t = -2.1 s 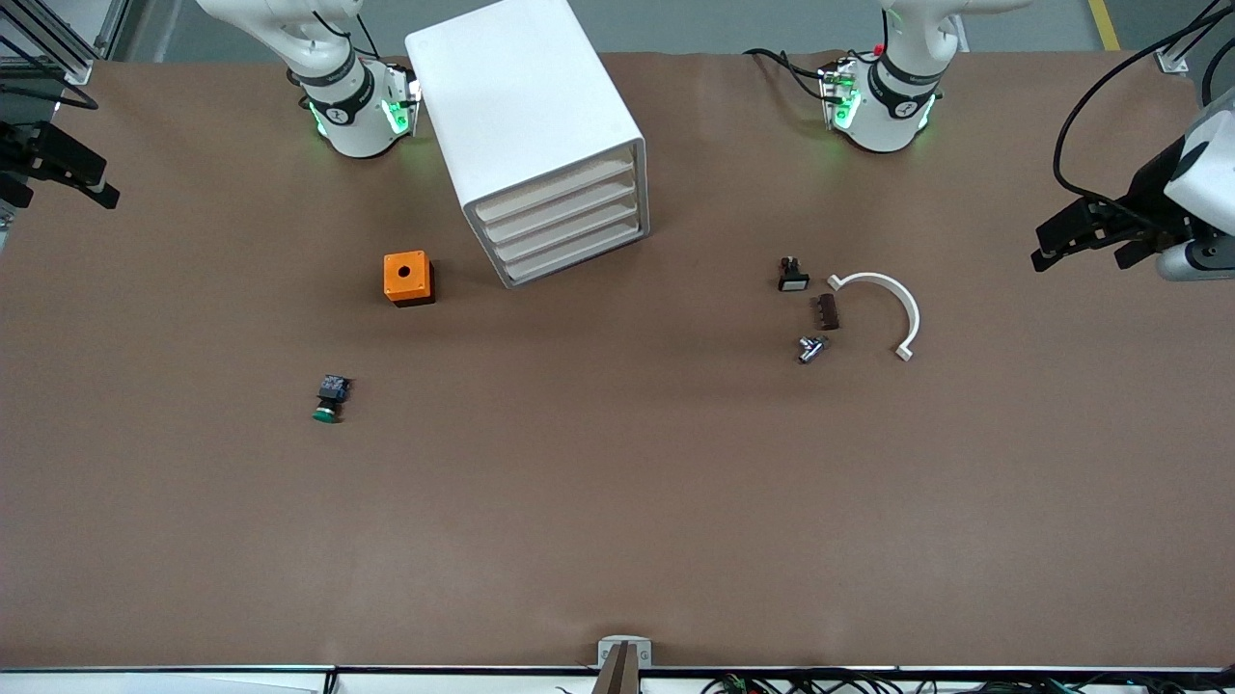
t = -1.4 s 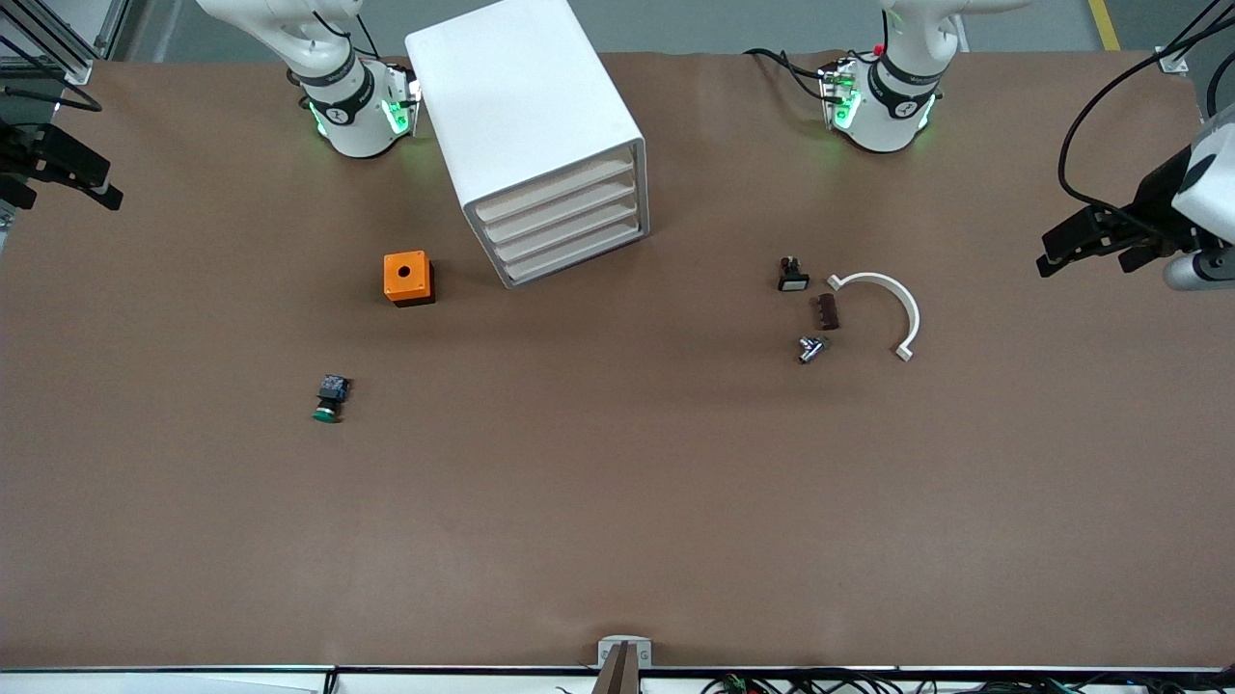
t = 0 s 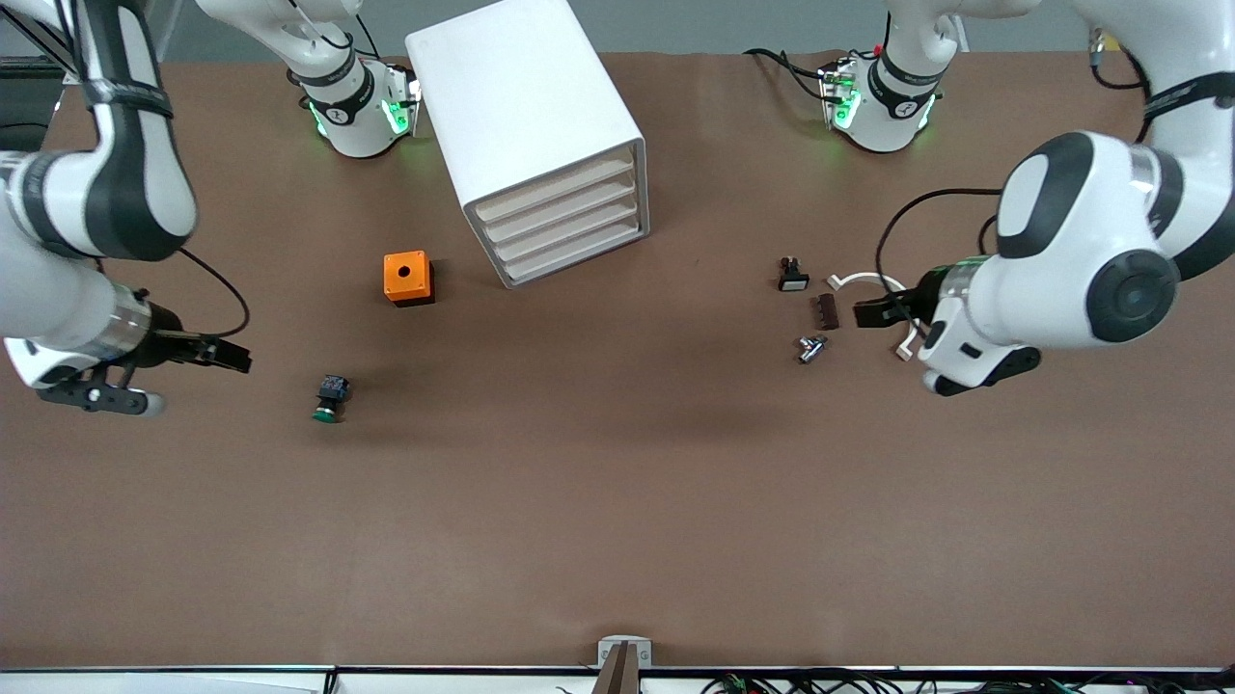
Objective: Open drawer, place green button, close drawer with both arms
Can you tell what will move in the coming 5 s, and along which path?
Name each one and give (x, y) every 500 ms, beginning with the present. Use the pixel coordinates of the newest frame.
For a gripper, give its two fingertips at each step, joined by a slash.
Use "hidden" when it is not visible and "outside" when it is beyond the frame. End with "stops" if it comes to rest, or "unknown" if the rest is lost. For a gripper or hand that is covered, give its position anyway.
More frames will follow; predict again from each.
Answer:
green push button: (332, 399) (332, 399) (332, 399) (332, 399) (332, 399) (332, 399) (332, 397) (333, 391) (343, 387) (378, 385) (421, 378)
white drawer: (554, 208) (554, 208) (554, 208) (554, 208) (554, 208) (554, 208) (554, 208) (554, 208) (555, 211) (561, 223) (569, 238)
robot's left gripper: (860, 310)/(920, 290) (736, 306)/(780, 265) (683, 303)/(709, 254) (653, 291)/(664, 244) (628, 276)/(632, 235) (615, 258)/(616, 231) (602, 235)/(603, 213) (595, 216)/(595, 202) (595, 212)/(595, 206) (599, 220)/(599, 216) (621, 260)/(621, 256)
robot's right gripper: (185, 357)/(245, 366) (255, 387)/(305, 398) (285, 389)/(333, 402) (305, 383)/(349, 401) (308, 383)/(351, 399) (308, 380)/(351, 396) (324, 384)/(343, 391) (325, 380)/(344, 387) (340, 368)/(359, 377) (374, 363)/(392, 377) (429, 358)/(446, 373)

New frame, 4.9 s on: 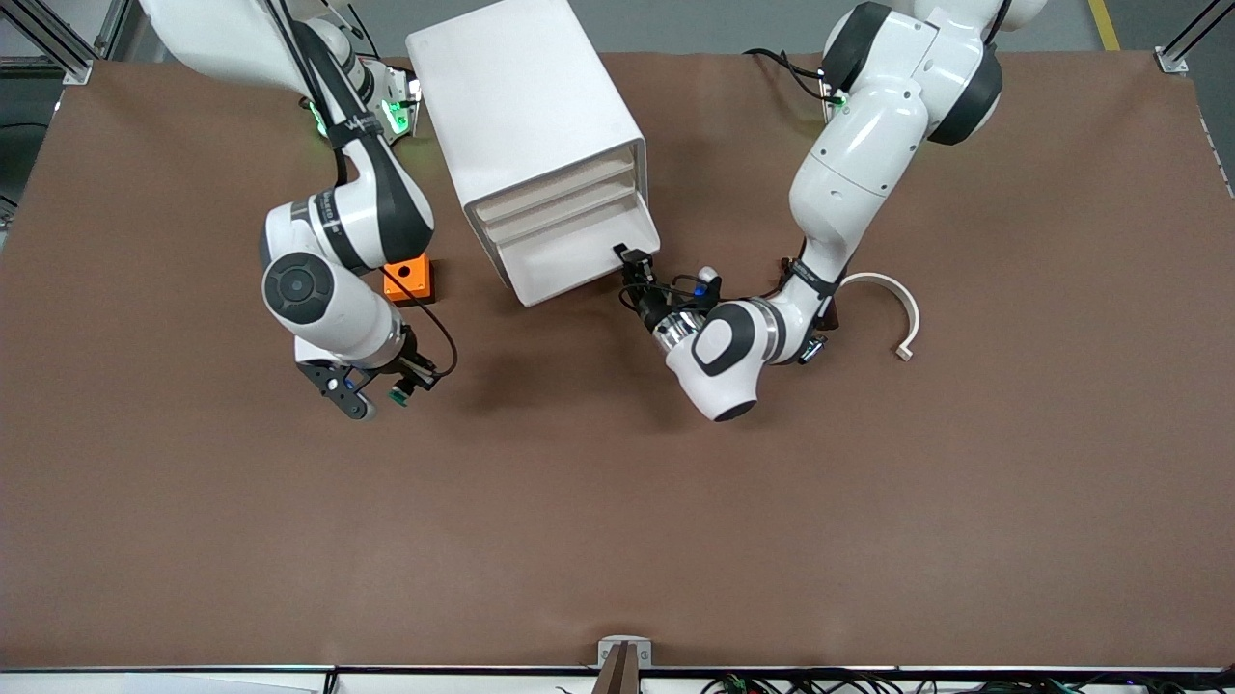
green push button: (405, 384) (467, 360) (517, 321) (565, 280) (580, 273) (588, 272) (589, 274) hidden hidden hidden hidden
white drawer: (565, 231) (579, 260) stops
robot's left gripper: (615, 250)/(615, 246) (633, 280)/(633, 275) (635, 299)/(638, 272) (645, 336)/(667, 292) (664, 367)/(695, 321) (678, 416)/(713, 373) (663, 424)/(701, 386) (654, 421)/(695, 386) (625, 396)/(668, 364) (593, 355)/(638, 330) (579, 327)/(624, 306)
robot's right gripper: (413, 361)/(430, 376) (479, 339)/(494, 356) (548, 292)/(562, 311) (576, 260)/(590, 279) (591, 251)/(604, 269) (598, 252)/(611, 273) (577, 249)/(607, 289) (509, 269)/(551, 310) (361, 283)/(416, 317) (200, 290)/(266, 306) (109, 285)/(180, 288)

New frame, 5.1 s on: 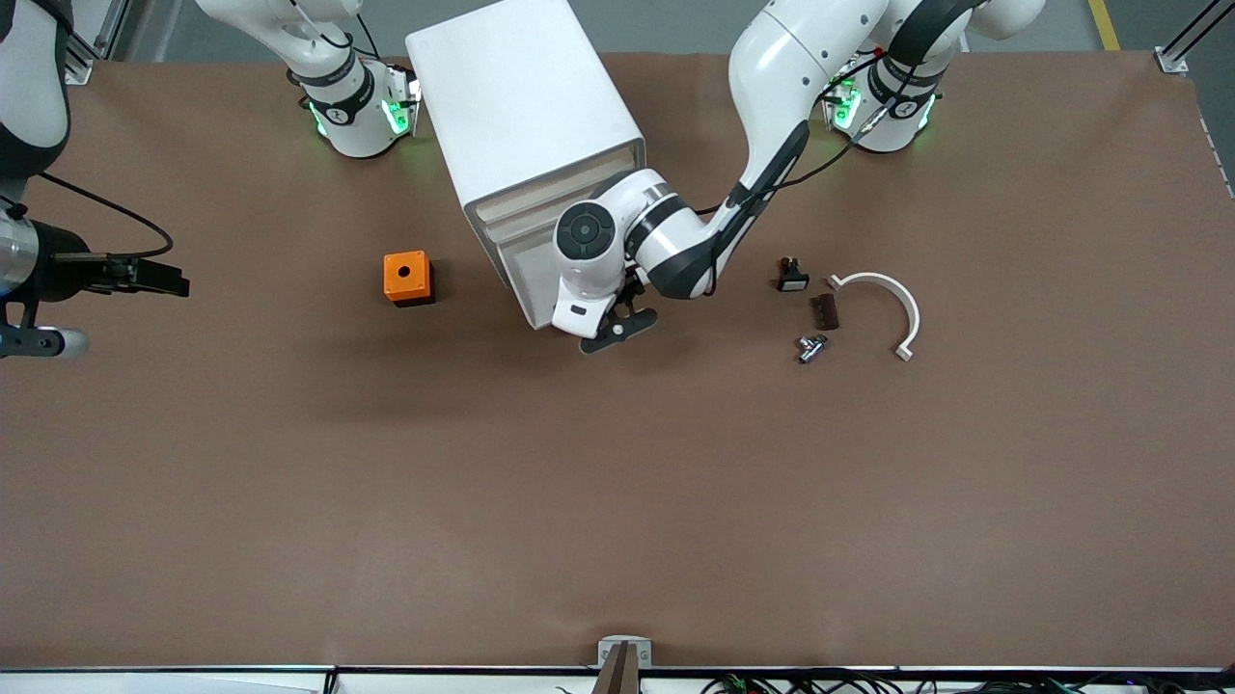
white drawer: (577, 254) (567, 235) (558, 218) (556, 213) stops
robot's left gripper: (577, 323)/(622, 302) (563, 303)/(608, 283) (557, 288)/(600, 266) (552, 276)/(594, 253) (544, 264)/(585, 239) (543, 264)/(584, 239) (548, 301)/(591, 270) (647, 271)/(699, 235) (790, 252)/(852, 222) (875, 239)/(941, 213) (947, 232)/(1011, 211)
robot's right gripper: (113, 286)/(183, 288) (114, 287)/(186, 289) (93, 289)/(166, 292) (71, 274)/(148, 277) (56, 268)/(132, 272) (36, 242)/(115, 246) (41, 234)/(120, 237) (56, 221)/(133, 223) stops

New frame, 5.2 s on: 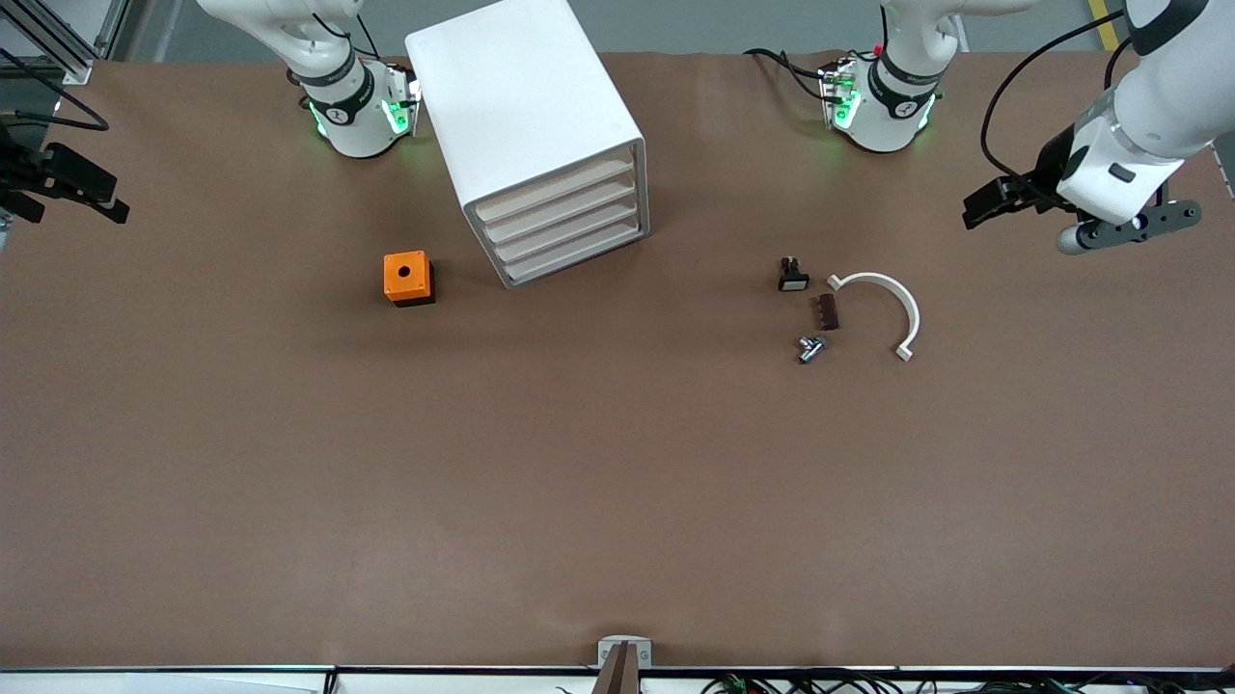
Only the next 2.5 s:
robot's left gripper: (968, 223)/(1033, 209) (1006, 229)/(1076, 221) (1043, 264)/(1120, 256) stops

